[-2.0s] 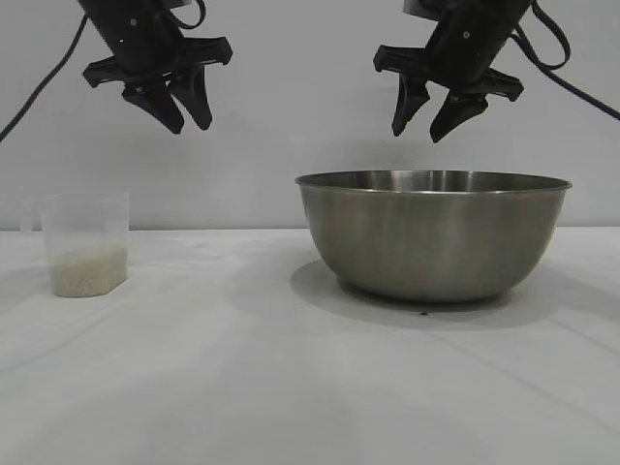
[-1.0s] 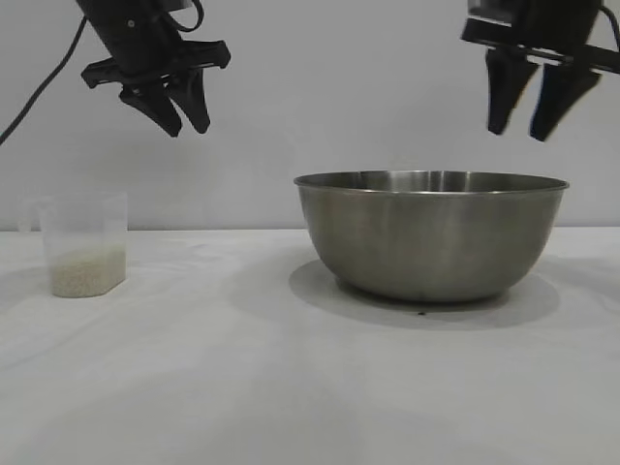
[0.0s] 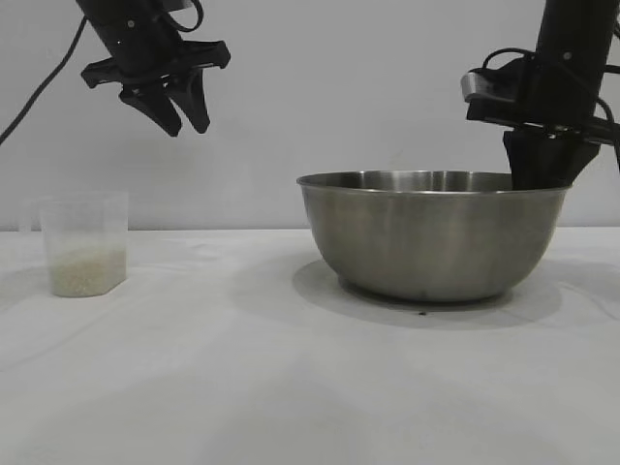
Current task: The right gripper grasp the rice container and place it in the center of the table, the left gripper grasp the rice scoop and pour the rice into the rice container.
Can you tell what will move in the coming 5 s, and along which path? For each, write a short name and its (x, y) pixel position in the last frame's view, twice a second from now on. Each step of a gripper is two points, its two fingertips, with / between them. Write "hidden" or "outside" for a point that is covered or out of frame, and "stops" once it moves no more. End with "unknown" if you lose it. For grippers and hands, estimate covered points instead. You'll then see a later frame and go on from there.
stainless steel bowl: (433, 232) (376, 240) (319, 248) stops
left gripper: (175, 135)/(203, 132) (175, 135)/(203, 132) (175, 135)/(203, 132) (175, 135)/(203, 132) (172, 133)/(200, 130) (169, 112)/(197, 109) (166, 110)/(194, 108) (165, 111)/(193, 109) (161, 112)/(190, 110) (154, 113)/(182, 111) (82, 74)/(116, 76)
right gripper: (529, 205)/(542, 207) (462, 190)/(492, 193) (396, 174)/(442, 179) (398, 97)/(444, 105) (511, 62)/(561, 67) outside outside outside outside outside outside

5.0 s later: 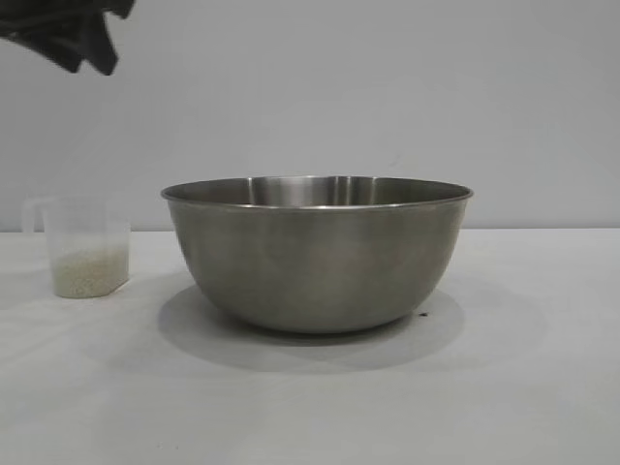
clear plastic measuring cup: (83, 243) (83, 243) (83, 243) (83, 243) (83, 243) (83, 243) (84, 243) (89, 243) (113, 200) (147, 134) (246, 91)
left gripper: (75, 70)/(109, 73) outside outside (0, 233)/(7, 232) (15, 234)/(27, 232) (22, 225)/(34, 223) (22, 212)/(32, 210) (30, 191)/(37, 189) (63, 145)/(66, 148) (112, 78)/(111, 90) (241, 16)/(237, 31)

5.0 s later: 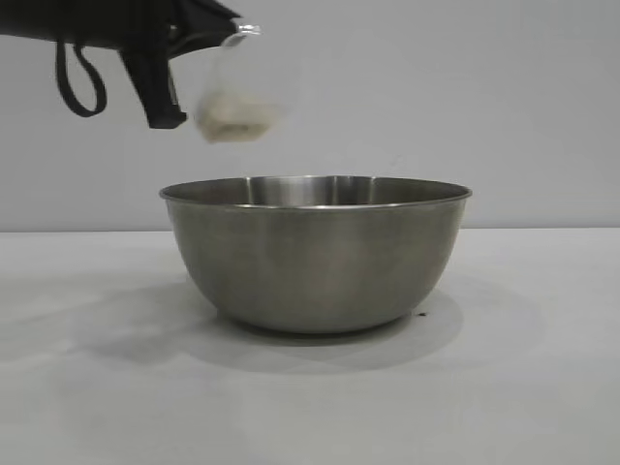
clear plastic measuring cup: (246, 91) (273, 96) (284, 99) (287, 103) (283, 98) (246, 87) (156, 122) (81, 205) (81, 224) (81, 244) (81, 249)
left gripper: (241, 16)/(237, 31) (288, 24)/(278, 39) (306, 25)/(291, 38) (313, 28)/(296, 41) (307, 25)/(291, 39) (243, 21)/(236, 35) (116, 68)/(115, 76) (26, 147)/(32, 146) (15, 152)/(18, 150) (3, 156)/(4, 154) outside

